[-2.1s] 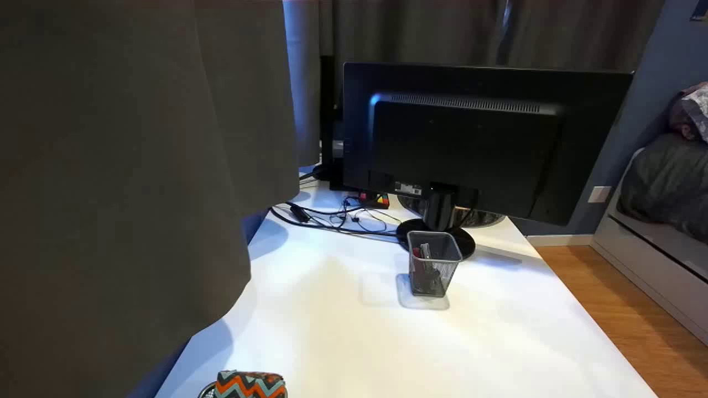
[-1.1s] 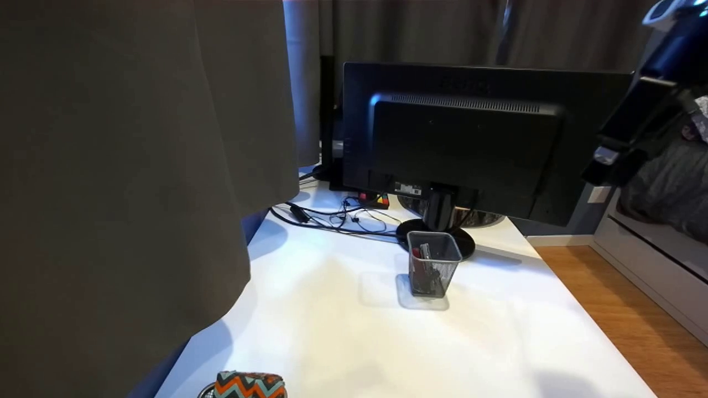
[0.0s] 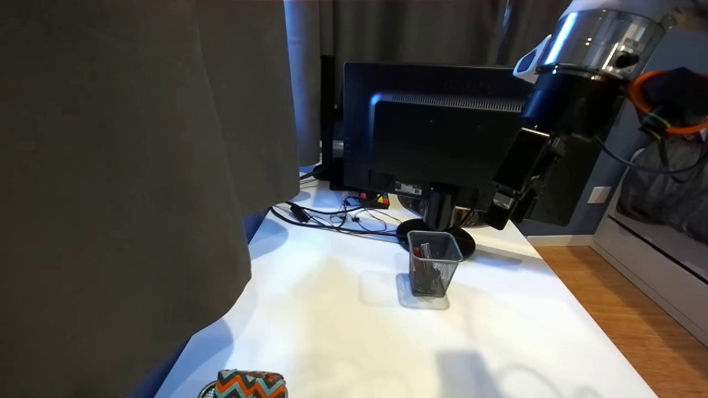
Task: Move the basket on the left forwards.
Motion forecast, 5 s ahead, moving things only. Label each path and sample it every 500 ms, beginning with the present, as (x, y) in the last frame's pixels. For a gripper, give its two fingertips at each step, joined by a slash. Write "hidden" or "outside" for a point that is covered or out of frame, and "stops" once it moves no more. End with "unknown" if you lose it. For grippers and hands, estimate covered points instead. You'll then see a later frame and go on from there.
gripper: (512, 220)/(493, 225) (463, 225)/(451, 234) (444, 224)/(433, 231) (420, 240)/(409, 264) (359, 264)/(342, 285) (331, 291)/(311, 316) (277, 323)/(245, 360) (280, 329)/(252, 365) (294, 323)/(267, 359) (293, 335)/(265, 372) (289, 330)/(261, 366)

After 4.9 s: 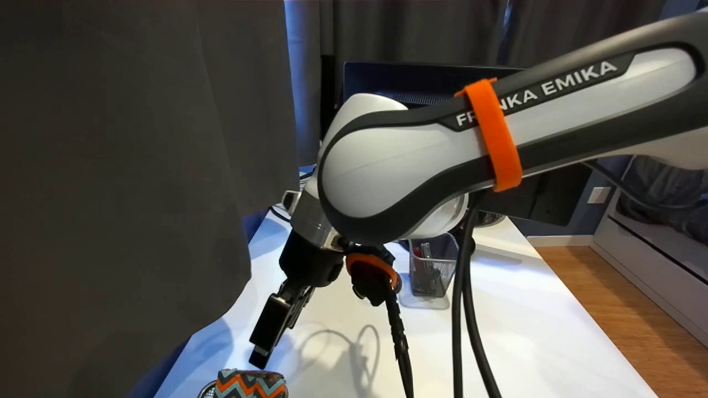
mesh basket with zigzag pouch: (246, 387) (246, 387) (246, 387) (246, 387) (246, 387) (246, 388) (245, 391) (244, 393) (243, 392) (244, 387) (250, 369)
gripper: (288, 327)/(259, 363) (288, 331)/(260, 368) (282, 337)/(252, 377) (280, 319)/(249, 354) (291, 327)/(261, 363) (292, 339)/(262, 378) (291, 347)/(261, 390) (277, 352)/(245, 396) (274, 366)/outside (265, 381)/(256, 394) (261, 386)/(259, 389)

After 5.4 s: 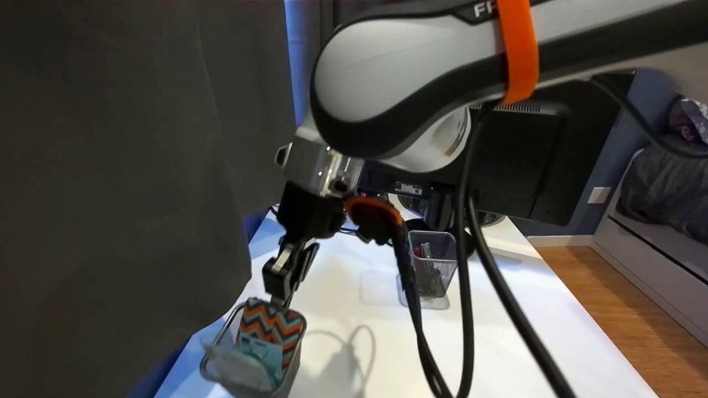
mesh basket with zigzag pouch: (256, 355) (321, 317) (342, 289) (352, 293) (384, 310) (417, 316) (438, 317) (445, 312) (448, 310) stops
gripper: (279, 315)/(277, 317) (352, 269)/(351, 270) (364, 250)/(362, 250) (372, 250)/(369, 250) (403, 293)/(401, 293) (465, 284)/(463, 283) (480, 294)/(477, 293) (467, 293)/(464, 292) (474, 294)/(469, 293) (504, 293)/(474, 287) (479, 268)/(440, 269)

